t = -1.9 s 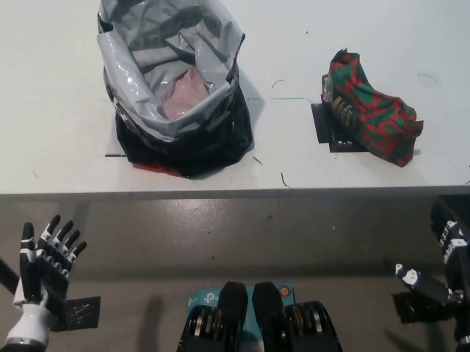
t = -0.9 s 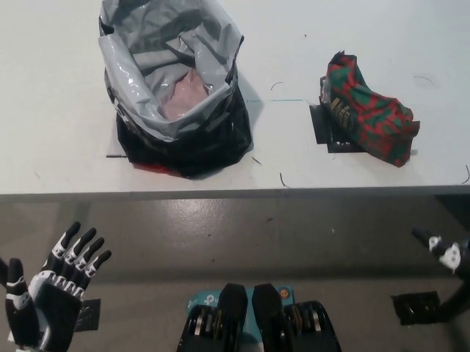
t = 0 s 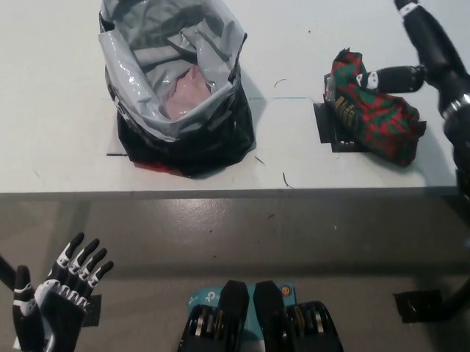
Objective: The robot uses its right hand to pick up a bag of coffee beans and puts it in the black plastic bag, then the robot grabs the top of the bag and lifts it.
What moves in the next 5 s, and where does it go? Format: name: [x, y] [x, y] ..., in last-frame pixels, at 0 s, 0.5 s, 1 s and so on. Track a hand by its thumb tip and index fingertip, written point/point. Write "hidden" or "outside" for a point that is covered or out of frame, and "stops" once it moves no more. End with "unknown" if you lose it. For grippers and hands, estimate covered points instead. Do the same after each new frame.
red and green coffee bean bag: [370, 111] [370, 111] [370, 111] [370, 111] [368, 111] [366, 111] [367, 106] [382, 103] [395, 103] [382, 86] [353, 34]
left robot hand: [23, 267]/[81, 234] [25, 274]/[82, 241] [26, 283]/[83, 246] [26, 283]/[83, 246] [25, 282]/[82, 245] [24, 279]/[82, 241] [24, 276]/[82, 238] stops
right robot hand: [355, 81]/[389, 0] [351, 116]/[361, 51] [352, 105]/[367, 48] [343, 109]/[359, 54] [340, 121]/[358, 67] [340, 132]/[361, 76] [351, 119]/[377, 74] [367, 101]/[399, 72] [386, 87]/[412, 70] [383, 66]/[402, 59] [357, 25]/[376, 22]

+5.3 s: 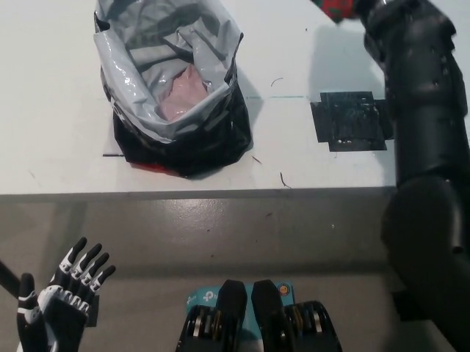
red and green coffee bean bag: [336, 2] [224, 6] [158, 38] [174, 86] [173, 98] stops
left robot hand: [27, 275]/[84, 239] [28, 275]/[86, 239] [28, 274]/[86, 239] [27, 273]/[85, 238] [18, 253]/[66, 218] [0, 216]/[28, 179] outside [34, 0]/[23, 0] [136, 4]/[119, 0] [142, 13]/[118, 0] [135, 10]/[110, 0]
right robot hand: [342, 0]/[360, 0] outside [160, 4]/[168, 0] [167, 5]/[180, 0] [177, 4]/[199, 0] [197, 13]/[227, 0] [240, 19]/[270, 0] [245, 29]/[277, 0] [232, 26]/[267, 0] [233, 37]/[264, 0] [235, 52]/[264, 0]

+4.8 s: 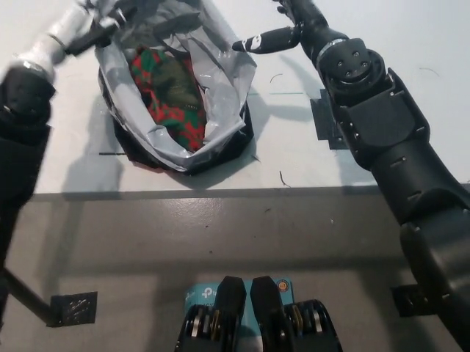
red and green coffee bean bag: [173, 98] [173, 98] [173, 98] [173, 98] [173, 98] [173, 98] [175, 96] [181, 92] [183, 91] [194, 99] [207, 97]
black plastic bag with grey lining: [178, 86] [178, 86] [178, 86] [178, 86] [178, 86] [179, 85] [185, 85] [193, 87] [198, 93] [210, 102] [232, 93]
left robot hand: [135, 10]/[110, 0] outside outside [65, 7]/[31, 1] [84, 21]/[51, 14] [121, 24]/[89, 11] [147, 21]/[114, 5] [150, 17]/[121, 7] [133, 22]/[116, 21] [129, 56]/[137, 43] [168, 22]/[169, 15]
right robot hand: [234, 46]/[264, 0] [238, 62]/[264, 0] [240, 63]/[268, 0] [215, 65]/[245, 7] [202, 78]/[238, 30] [210, 79]/[246, 45] [243, 69]/[261, 55] [269, 69]/[279, 64] [275, 70]/[277, 54] [283, 81]/[293, 78] [292, 84]/[306, 81]

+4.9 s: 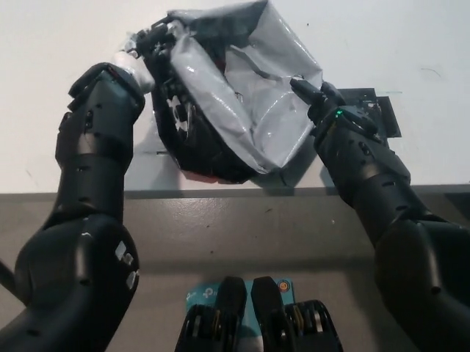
red and green coffee bean bag: [206, 97] [213, 95] [213, 95] [244, 72] hidden hidden hidden hidden hidden hidden hidden
black plastic bag with grey lining: [231, 93] [234, 92] [232, 93] [246, 71] [267, 51] [264, 44] [269, 38] [252, 23] [248, 40] [224, 79] [190, 82]
left robot hand: [169, 28]/[172, 18] [165, 0]/[158, 0] [167, 2]/[151, 0] [180, 1]/[166, 0] [193, 1]/[181, 0] [203, 4]/[185, 0] [147, 0]/[125, 0] outside outside [213, 273]/[230, 275] [211, 288]/[228, 296]
right robot hand: [291, 81]/[304, 78] [297, 93]/[311, 89] [300, 85]/[315, 84] [309, 24]/[323, 24] outside outside outside outside outside outside outside

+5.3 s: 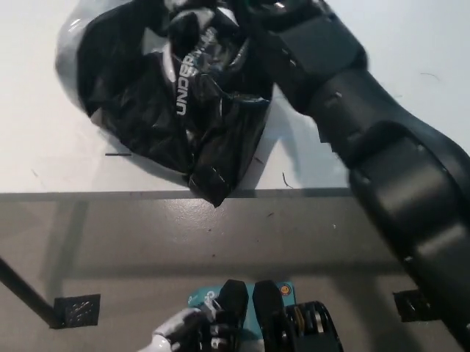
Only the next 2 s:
black plastic bag with grey lining: [169, 84] [156, 89] stops
left robot hand: [209, 298]/[228, 308] [144, 241]/[158, 246] [102, 232]/[128, 237] [74, 226]/[107, 232] [63, 236]/[93, 242]
right robot hand: outside outside [416, 0]/[463, 0] [390, 155]/[439, 92] [370, 262]/[412, 195]

